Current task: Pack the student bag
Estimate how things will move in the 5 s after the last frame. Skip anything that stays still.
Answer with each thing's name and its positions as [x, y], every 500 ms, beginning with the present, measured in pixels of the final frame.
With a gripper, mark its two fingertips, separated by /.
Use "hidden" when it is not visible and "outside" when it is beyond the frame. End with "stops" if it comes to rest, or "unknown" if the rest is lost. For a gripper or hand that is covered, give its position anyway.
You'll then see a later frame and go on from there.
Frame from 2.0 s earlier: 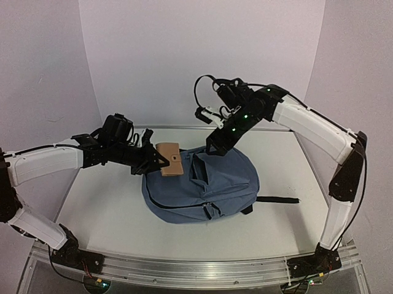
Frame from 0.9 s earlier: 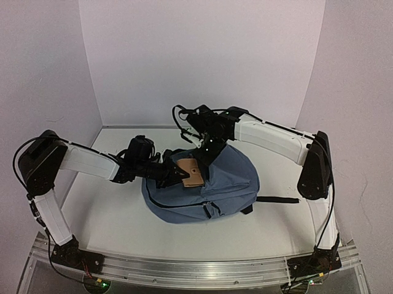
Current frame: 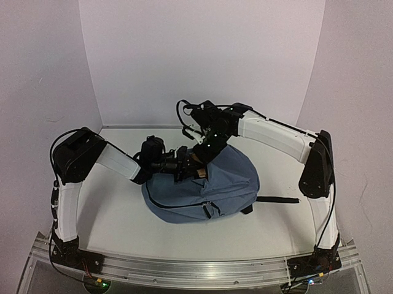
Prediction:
tan leather wallet: [198, 167] hidden [201, 167] [203, 168] [204, 169] [208, 169] [209, 170] hidden hidden hidden hidden
robot's left gripper: [203, 168]/[204, 166] [214, 165]/[215, 161] [200, 172]/[207, 161] [200, 169]/[204, 164] [194, 174]/[199, 171] [199, 173]/[204, 168] [183, 170]/[191, 163] [191, 175]/[195, 172] [198, 167]/[198, 167] [182, 164]/[190, 158] [142, 190]/[159, 179]
robot's right gripper: [196, 165]/[196, 165] [196, 161]/[196, 161] [199, 160]/[199, 160] [196, 162]/[197, 161] [197, 160]/[198, 160] [197, 161]/[199, 161] [194, 161]/[203, 163] [204, 157]/[209, 158] [201, 178]/[204, 178] [197, 160]/[204, 161] [213, 142]/[223, 142]

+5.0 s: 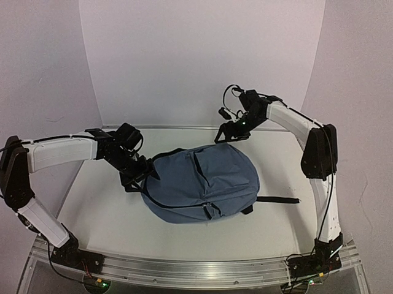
blue backpack: [201, 185] [201, 185] [190, 185] [189, 185] [188, 185] [187, 185] stops
robot's left gripper: [142, 190]/[159, 179] [153, 194]/[158, 191] [159, 151]/[167, 145] [139, 160]/[152, 150] [146, 176]/[155, 169] [158, 150]/[168, 143] [184, 139]/[198, 135] [204, 160]/[216, 159] [205, 166]/[216, 165] [205, 173]/[217, 173] [206, 178]/[216, 178]
robot's right gripper: [213, 142]/[223, 142] [219, 157]/[226, 156] [219, 191]/[222, 189] [224, 150]/[230, 153] [221, 172]/[225, 177] [221, 183]/[225, 186] [230, 167]/[236, 171] [222, 169]/[228, 176] [218, 172]/[222, 177] [219, 171]/[219, 171] [217, 169]/[218, 169]

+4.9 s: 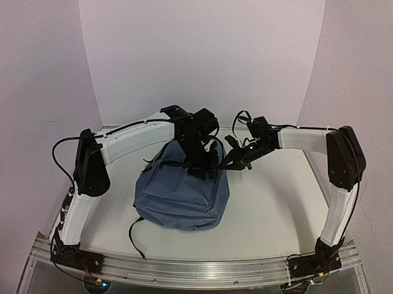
blue backpack: [184, 186] [182, 187] [182, 187] [182, 187] [189, 187] [190, 187] [191, 187] [191, 187] [192, 187] [202, 187] [204, 188]
robot's left gripper: [206, 179]/[217, 179] [206, 177]/[215, 176] [204, 182]/[204, 182] [192, 177]/[192, 177] [170, 168]/[170, 168] [205, 155]/[218, 154] [203, 175]/[213, 175] [201, 181]/[207, 181] [194, 177]/[194, 177] [174, 168]/[174, 168] [169, 173]/[169, 173]
robot's right gripper: [218, 168]/[218, 168] [215, 171]/[215, 171] [214, 172]/[215, 172] [216, 172]/[217, 172] [226, 168]/[226, 168] [227, 168]/[227, 169] [227, 168]/[227, 169] [227, 169]/[227, 169] [227, 168]/[227, 169] [238, 169]/[238, 169] [243, 171]/[243, 171]

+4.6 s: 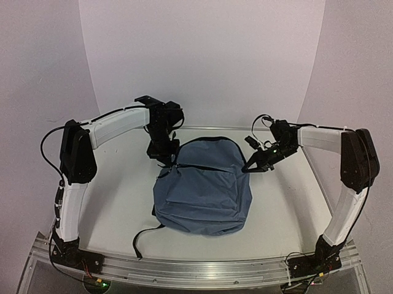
blue backpack: [204, 187] [204, 188] [205, 189] [205, 189] [205, 189] [202, 185] [195, 179] [195, 178] [196, 178] [214, 171] [217, 171]
robot's left gripper: [170, 166]/[170, 166] [168, 177]/[168, 177] [166, 178]/[169, 177] [155, 164]/[172, 158] [155, 182]/[174, 175] [164, 195]/[171, 192] [174, 151]/[175, 151] [136, 152]/[149, 143] [143, 192]/[156, 184] [164, 165]/[174, 160] [148, 159]/[161, 152]
robot's right gripper: [242, 169]/[242, 169] [243, 172]/[243, 172] [243, 172]/[244, 173] [245, 156]/[250, 162] [235, 137]/[242, 142] [224, 150]/[228, 153] [240, 184]/[244, 184] [239, 147]/[243, 144] [220, 148]/[227, 149] [238, 182]/[242, 183] [246, 146]/[249, 146]

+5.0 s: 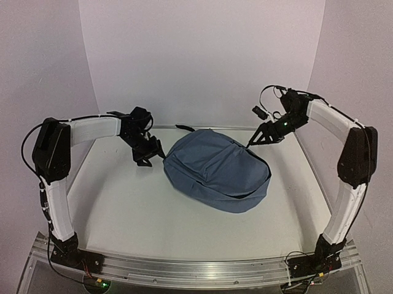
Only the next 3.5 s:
blue backpack: [217, 171] [210, 176] [202, 180] [201, 181] [205, 186] [207, 190] [207, 194] [207, 194]
robot's left gripper: [152, 164]/[165, 157] [169, 178]/[183, 170] [155, 158]/[166, 150] [151, 163]/[165, 154] [167, 175]/[178, 172] [170, 193]/[182, 190] [158, 166]/[180, 157] [122, 125]/[142, 113]
robot's right gripper: [248, 140]/[253, 142] [244, 158]/[249, 162] [229, 189]/[232, 193] [245, 152]/[249, 158] [236, 161]/[242, 168] [238, 183]/[243, 190] [242, 157]/[246, 163] [264, 131]/[275, 133]

